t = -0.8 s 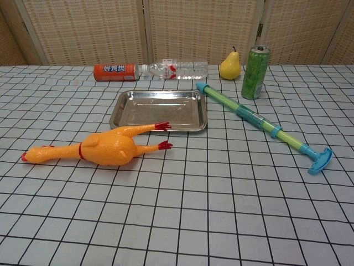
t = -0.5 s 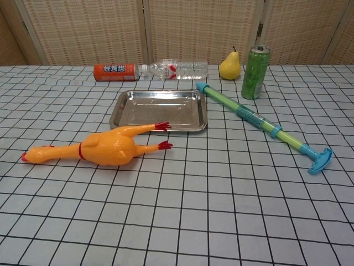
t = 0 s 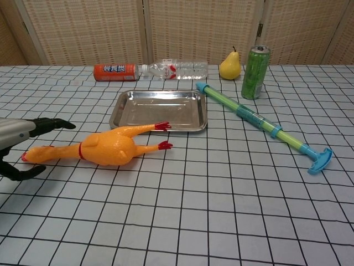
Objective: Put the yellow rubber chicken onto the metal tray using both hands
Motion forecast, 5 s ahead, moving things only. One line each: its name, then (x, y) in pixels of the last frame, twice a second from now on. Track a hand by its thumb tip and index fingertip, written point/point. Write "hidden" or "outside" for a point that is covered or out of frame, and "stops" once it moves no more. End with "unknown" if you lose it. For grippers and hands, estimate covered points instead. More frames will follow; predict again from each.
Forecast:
yellow rubber chicken: (101, 147) (101, 147) (106, 139) (129, 141) (150, 140) (160, 135) (162, 132) (162, 130) (160, 127) (161, 123) (161, 116)
left robot hand: (45, 167)/(75, 127) (71, 167)/(96, 131) (85, 148)/(97, 125) (106, 151)/(119, 127) (124, 151)/(138, 125) (135, 144)/(149, 120) (134, 138)/(148, 116) (132, 135)/(147, 112) (132, 132)/(146, 110) (135, 128)/(148, 107) (134, 122)/(146, 101)
right robot hand: outside outside outside outside (260, 135)/(221, 75) (206, 150)/(173, 102) (198, 150)/(176, 109) (195, 146)/(180, 109) (199, 139)/(176, 94) (194, 142)/(167, 93) (182, 134)/(169, 95)

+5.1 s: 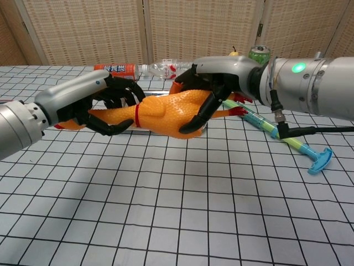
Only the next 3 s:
yellow rubber chicken: (160, 114) (160, 112) (154, 120) (157, 103) (162, 103) (160, 110) (160, 110)
left robot hand: (133, 121)/(145, 99) (132, 120)/(144, 98) (123, 120)/(133, 106) (134, 104)/(140, 93) (143, 103)/(153, 85) (149, 99)/(163, 69) (25, 139)/(50, 90)
right robot hand: (180, 131)/(170, 94) (180, 127)/(171, 91) (220, 113)/(189, 54) (329, 111)/(290, 45) (335, 119)/(299, 60) (353, 115)/(312, 50) outside

